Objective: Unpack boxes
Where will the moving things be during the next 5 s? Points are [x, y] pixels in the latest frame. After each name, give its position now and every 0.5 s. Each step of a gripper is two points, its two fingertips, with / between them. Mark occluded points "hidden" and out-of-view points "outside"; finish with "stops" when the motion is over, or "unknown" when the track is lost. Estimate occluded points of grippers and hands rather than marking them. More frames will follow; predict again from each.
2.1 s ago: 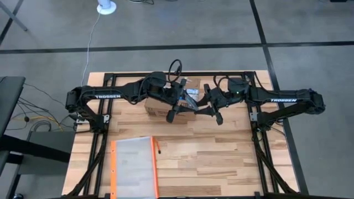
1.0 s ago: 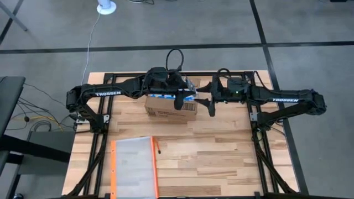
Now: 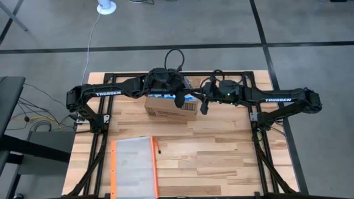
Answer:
silver utility knife: [188, 86] [190, 87] [190, 92] [188, 94] [186, 87] [187, 86] [188, 85] [188, 85] [192, 86] [192, 97] [191, 104]
left gripper: [193, 87]/[194, 91] [190, 90]/[190, 98] [192, 92]/[193, 99] [192, 92]/[192, 97] [188, 83]/[189, 87] [191, 83]/[191, 88] [193, 84]/[193, 88] [193, 84]/[193, 88] [188, 92]/[188, 98] [185, 98]/[184, 106] [185, 100]/[183, 108]
right gripper: [190, 90]/[190, 94] [193, 92]/[192, 96] [195, 99]/[194, 102] [197, 99]/[195, 104] [202, 89]/[199, 97] [196, 89]/[194, 96] [190, 88]/[188, 96] [189, 88]/[187, 95] [194, 88]/[192, 94] [198, 98]/[196, 105] [198, 105]/[196, 112]

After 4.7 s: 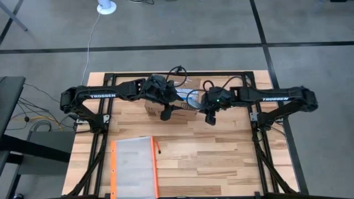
silver utility knife: [191, 102] [191, 104] [190, 106] [190, 108] [190, 111] [188, 114] [186, 116] [186, 116] [187, 116] [186, 113] [185, 108]
left gripper: [185, 100]/[183, 108] [185, 99]/[183, 107] [186, 103]/[185, 112] [189, 104]/[187, 113] [189, 108]/[187, 117] [189, 111]/[186, 119] [187, 113]/[185, 121] [188, 113]/[186, 121] [189, 113]/[187, 121] [188, 109]/[186, 117] [186, 104]/[184, 111]
right gripper: [199, 103]/[197, 111] [197, 106]/[195, 113] [195, 108]/[193, 115] [194, 110]/[192, 117] [195, 112]/[192, 119] [192, 113]/[190, 121] [191, 115]/[189, 123] [191, 115]/[189, 123] [191, 115]/[189, 123] [196, 111]/[194, 120] [203, 105]/[201, 115]

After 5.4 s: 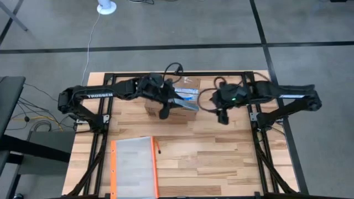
silver utility knife: [184, 103] [190, 90] [190, 90] [189, 87] stops
left gripper: [185, 99]/[183, 107] [186, 85]/[185, 92] [187, 85]/[186, 92] [185, 82]/[184, 89] [186, 83]/[185, 90] [186, 83]/[186, 90] [185, 84]/[186, 91] [184, 86]/[185, 93] [183, 83]/[184, 91] [181, 79]/[182, 88] [181, 80]/[180, 89]
right gripper: [209, 99]/[207, 111] [209, 91]/[206, 100] [199, 86]/[196, 96] [191, 83]/[188, 93] stops

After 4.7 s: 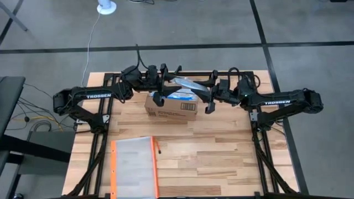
silver utility knife: [191, 85] [188, 88] [188, 91] [187, 91] [187, 91] stops
left gripper: [180, 77]/[182, 87] [181, 81]/[178, 90] [180, 86]/[180, 96] [181, 86]/[181, 95] stops
right gripper: [193, 81]/[191, 90] [190, 85]/[188, 93] [190, 87]/[188, 95] [190, 88]/[188, 95] [190, 88]/[188, 96] [189, 88]/[187, 96] stops

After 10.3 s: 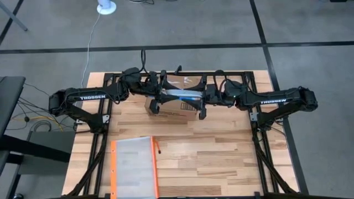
silver utility knife: [184, 93] [184, 93] [184, 94] [184, 94] [184, 94] [184, 94] [185, 94] [198, 93] [219, 91] [217, 92] [214, 92]
right gripper: [183, 89]/[181, 99] [183, 89]/[181, 98] [183, 89]/[182, 98] [183, 89]/[182, 97] [183, 89]/[182, 98] [184, 90]/[182, 98] [184, 90]/[182, 98] [197, 89]/[195, 97] [217, 87]/[215, 93] [215, 88]/[212, 94] [213, 88]/[210, 95]

